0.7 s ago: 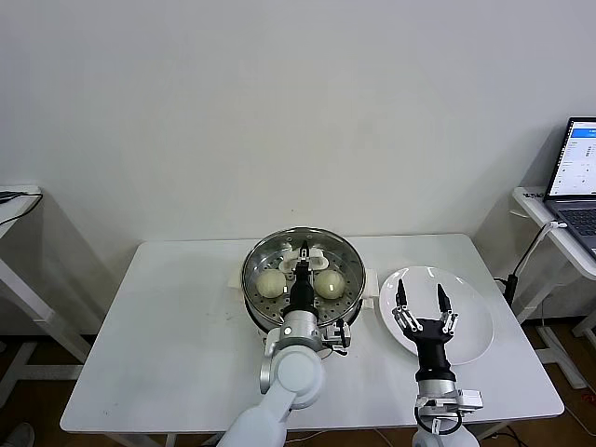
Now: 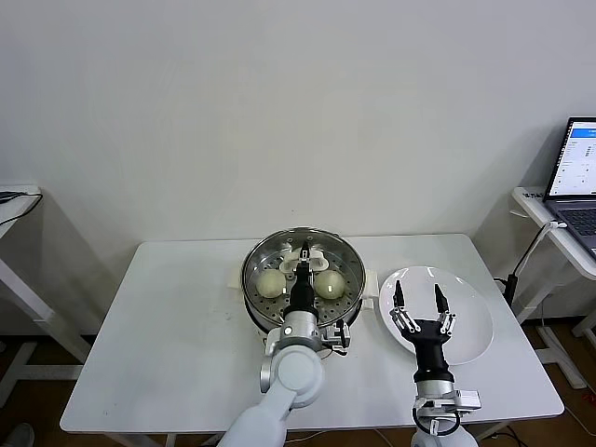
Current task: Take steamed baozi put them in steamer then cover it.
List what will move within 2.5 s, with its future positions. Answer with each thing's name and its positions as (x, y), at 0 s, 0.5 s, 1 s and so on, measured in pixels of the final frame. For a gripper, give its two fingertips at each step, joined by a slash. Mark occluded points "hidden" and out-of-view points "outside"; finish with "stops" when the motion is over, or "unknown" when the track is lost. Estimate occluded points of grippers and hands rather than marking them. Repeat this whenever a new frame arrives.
robot's left gripper: (306, 243)/(306, 247) (306, 241)/(306, 249) (300, 243)/(301, 266) (251, 247)/(273, 272) (172, 270)/(216, 284) (144, 283)/(190, 291)

